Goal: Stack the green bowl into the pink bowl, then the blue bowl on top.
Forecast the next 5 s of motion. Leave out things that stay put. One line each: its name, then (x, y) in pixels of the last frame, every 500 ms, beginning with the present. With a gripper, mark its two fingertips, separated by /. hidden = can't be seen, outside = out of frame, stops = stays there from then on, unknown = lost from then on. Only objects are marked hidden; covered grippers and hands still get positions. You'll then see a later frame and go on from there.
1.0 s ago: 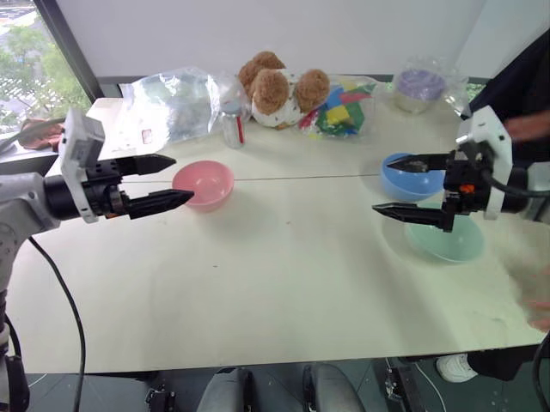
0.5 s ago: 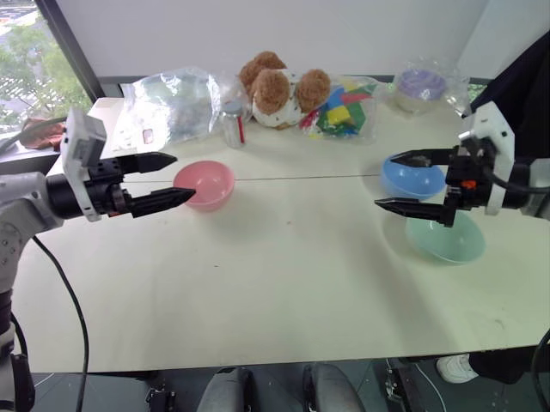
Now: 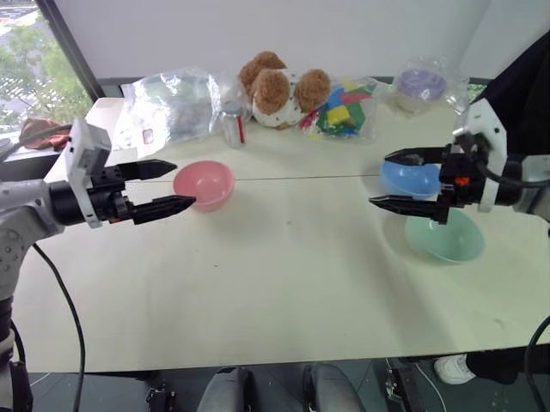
pink bowl: (204, 185) (204, 185) (204, 185) (235, 189) (284, 204) (293, 221) stops
green bowl: (445, 234) (445, 234) (445, 234) (445, 234) (445, 234) (445, 234) (445, 234) (444, 234) (408, 210) (332, 196) (294, 216)
left gripper: (178, 166)/(197, 199) (175, 169)/(196, 203) (204, 188)/(214, 220) (233, 203)/(239, 218) (276, 211)/(279, 234) (297, 219)/(285, 252) (249, 166)/(244, 208) (196, 173)/(203, 209) (183, 180)/(192, 215) (177, 174)/(189, 210) (174, 172)/(189, 207)
right gripper: (383, 158)/(369, 200) (377, 161)/(363, 202) (376, 164)/(363, 205) (387, 164)/(371, 205) (393, 163)/(375, 205) (396, 167)/(377, 208) (407, 193)/(388, 229) (426, 230)/(409, 255) (400, 227)/(387, 237) (333, 214)/(327, 231) (315, 225)/(319, 242)

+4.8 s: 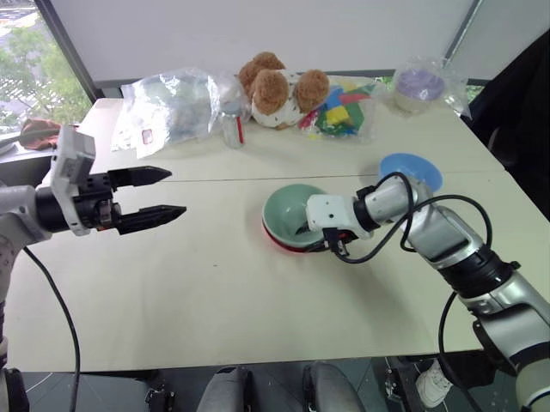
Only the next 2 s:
pink bowl: (294, 224) (287, 224) (280, 225) stops
green bowl: (297, 215) (289, 218) (281, 220) (283, 224) (284, 223)
blue bowl: (412, 178) (406, 176) (400, 174) (402, 165) (320, 189)
right gripper: (295, 233)/(302, 250) (344, 213)/(344, 230) (394, 192)/(386, 209) (388, 183)/(384, 190) (332, 206)/(326, 222)

